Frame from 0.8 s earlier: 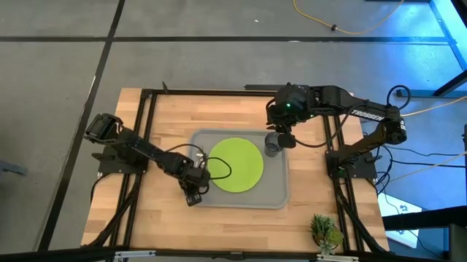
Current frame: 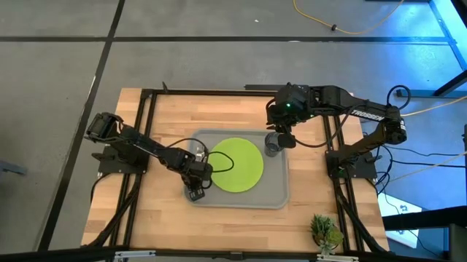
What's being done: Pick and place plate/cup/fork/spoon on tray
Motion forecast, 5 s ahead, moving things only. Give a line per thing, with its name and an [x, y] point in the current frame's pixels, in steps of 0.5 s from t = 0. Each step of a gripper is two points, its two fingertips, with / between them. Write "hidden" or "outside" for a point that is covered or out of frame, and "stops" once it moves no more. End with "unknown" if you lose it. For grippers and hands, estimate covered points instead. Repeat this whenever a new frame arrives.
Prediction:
robot's left gripper: [199, 188]/[199, 188] [197, 177]/[197, 177] [184, 168]/[184, 168] [188, 165]/[188, 165] [187, 148]/[187, 148] [162, 128]/[162, 128] [147, 120]/[147, 120] [164, 128]/[164, 128] [179, 140]/[179, 140] [184, 145]/[184, 145] [185, 146]/[185, 146]
robot's right gripper: [268, 129]/[267, 125] [271, 134]/[271, 131] [280, 156]/[280, 156] [280, 172]/[280, 172] [283, 150]/[283, 150] [305, 137]/[305, 137] [317, 138]/[317, 137] [311, 140]/[311, 139] [300, 151]/[300, 150] [292, 156]/[292, 155] [292, 156]/[292, 156]

